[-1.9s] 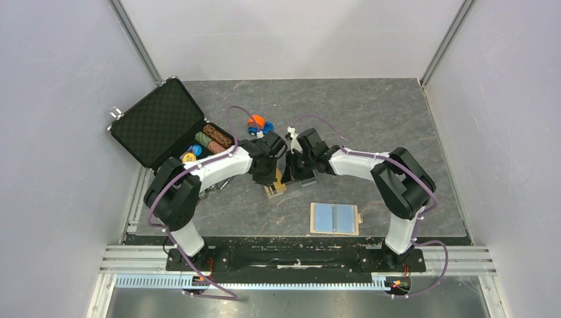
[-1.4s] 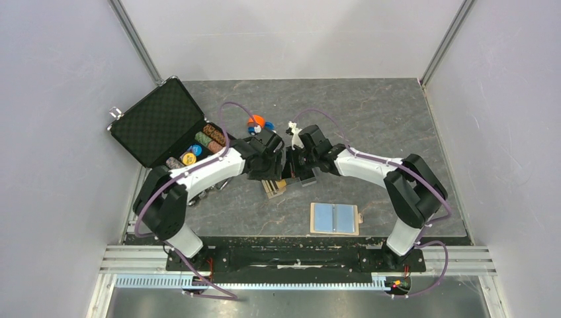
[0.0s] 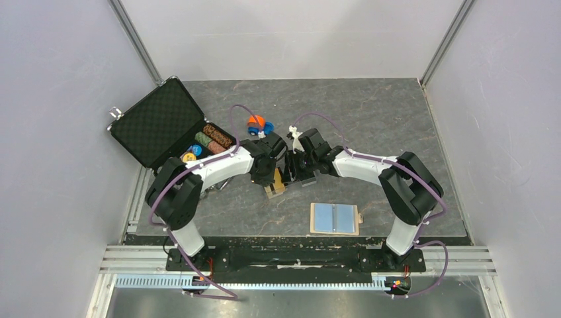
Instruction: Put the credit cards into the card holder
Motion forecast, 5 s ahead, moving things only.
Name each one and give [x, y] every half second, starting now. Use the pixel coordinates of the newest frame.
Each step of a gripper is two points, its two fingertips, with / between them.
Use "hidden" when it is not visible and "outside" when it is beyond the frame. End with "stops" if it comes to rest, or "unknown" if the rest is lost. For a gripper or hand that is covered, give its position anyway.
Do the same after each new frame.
gold credit card: [278, 181] [280, 180] [280, 180] [281, 180] [281, 180] [281, 181] [281, 181] [282, 181] [285, 181] stops
robot's left gripper: [266, 184]/[266, 184] [266, 185]/[266, 185] [264, 181]/[272, 182] [264, 181]/[273, 182] [264, 183]/[272, 184] [263, 184]/[271, 184] [267, 182]/[275, 182] stops

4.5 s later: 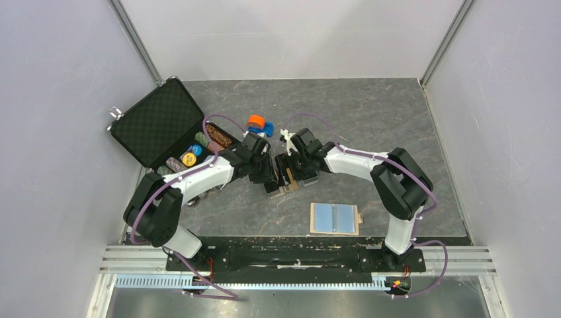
gold credit card: [290, 179] [287, 180] [285, 180] [283, 180] [283, 180] [283, 181] [284, 181] [286, 180] [306, 177] [313, 193] [313, 198]
robot's left gripper: [271, 180]/[276, 179] [270, 180]/[276, 179] [270, 180]/[275, 179] [268, 178]/[274, 177] [267, 179]/[274, 177] [267, 179]/[274, 178] [267, 180]/[275, 179] [265, 177]/[273, 176] [270, 195]/[279, 193] [302, 200]/[308, 198] [300, 193]/[306, 191]
robot's right gripper: [281, 183]/[296, 177] [279, 182]/[288, 178] [278, 182]/[287, 180] [280, 181]/[285, 180] [287, 179]/[290, 178] [292, 177]/[294, 176] [296, 174]/[298, 173] [298, 175]/[298, 175] [305, 179]/[305, 179] [309, 201]/[309, 201] [306, 204]/[306, 204]

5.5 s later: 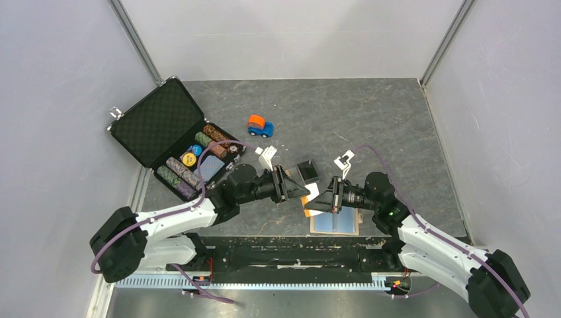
gold credit card: [311, 199] [306, 204] [304, 208] [305, 210] [310, 211] [325, 211] [339, 211] [342, 210] [344, 211] [340, 215] [340, 216]
robot's left gripper: [307, 192]/[310, 191] [305, 193]/[305, 193] [302, 201]/[302, 201] [305, 202]/[305, 202] [306, 202]/[306, 202] [300, 208]/[307, 206] [302, 215]/[312, 214] [303, 218]/[307, 218] [309, 217]/[314, 218] stops
robot's right gripper: [305, 205]/[305, 205] [304, 209]/[309, 208] [310, 207]/[317, 206] [309, 210]/[311, 209] [310, 210]/[310, 210] [313, 209]/[313, 209] [342, 210]/[342, 210] [344, 208]/[344, 208] [346, 209]/[346, 209] [341, 214]/[341, 214] [342, 215]/[342, 215]

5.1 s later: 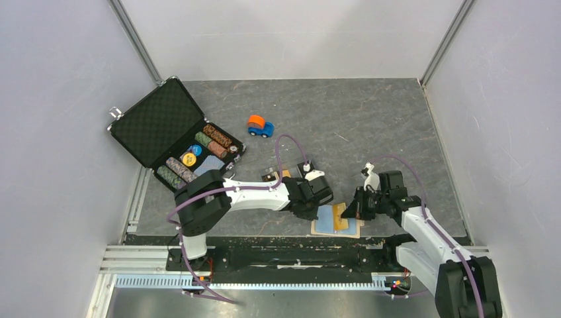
gold credit card: [340, 216] [340, 220] [338, 222] [337, 218] [335, 218] [334, 220] [331, 220] [328, 221] [326, 221] stops
robot's right gripper: [342, 215]/[342, 215] [342, 219]/[342, 219] [339, 222]/[339, 222] [340, 216]/[340, 216] [337, 217]/[337, 217] [336, 218]/[336, 218] [334, 218]/[334, 218] [329, 219]/[331, 219] [325, 217]/[333, 219] [323, 218]/[326, 219] [318, 218]/[326, 218]

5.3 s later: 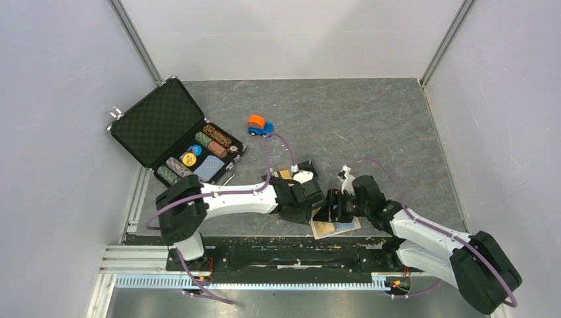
black credit card: [307, 170] [307, 170] [307, 170] [307, 170] [307, 170] [303, 175] [294, 189] stops
clear plastic card tray: [291, 178] [291, 178] [291, 178] [291, 178] [291, 178] [287, 182] [274, 191] stops
robot's left gripper: [292, 218]/[306, 221] [291, 201]/[307, 202] [277, 194]/[297, 194] [280, 185]/[298, 182] [284, 185]/[296, 182] [282, 183]/[292, 182] [276, 190]/[285, 189] [278, 192]/[284, 192] [282, 194]/[285, 194] stops
robot's right gripper: [314, 218]/[326, 218] [305, 219]/[316, 220] [294, 224]/[314, 220] [303, 219]/[325, 212] [311, 173]/[333, 170] [310, 176]/[318, 175] [295, 197]/[302, 194] [299, 196]/[302, 196] stops

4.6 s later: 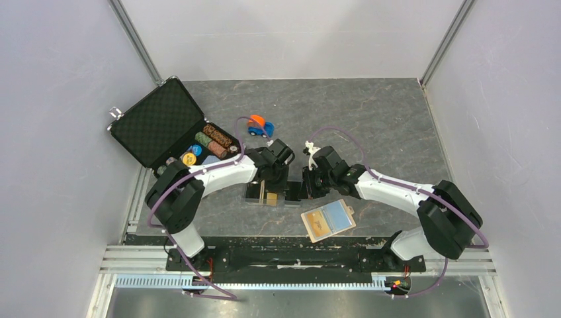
black credit card: [293, 191] [293, 191] [293, 191] [293, 191] [292, 191] [292, 191] [290, 192] [286, 195] [282, 198] [296, 211] [308, 223]
clear plastic card tray: [273, 193] [273, 193] [273, 193] [273, 193] [272, 194] [272, 195] [271, 197] [266, 200] [262, 203] hidden hidden
robot's left gripper: [286, 194]/[286, 194] [287, 196]/[287, 196] [279, 194]/[290, 195] [286, 196]/[286, 196] [286, 195]/[288, 196] [288, 195]/[288, 195] [293, 194]/[297, 194] [290, 192]/[290, 192] [279, 189]/[279, 189] [296, 220]/[296, 220] [311, 227]/[311, 227]
robot's right gripper: [300, 196]/[301, 196] [300, 196]/[301, 196] [300, 196]/[301, 196] [300, 196]/[301, 196] [300, 196]/[301, 196] [300, 196]/[301, 196] [300, 196]/[301, 196] [300, 197]/[300, 196] [286, 208]/[289, 207] [321, 197]/[339, 196] [339, 209]/[357, 208]

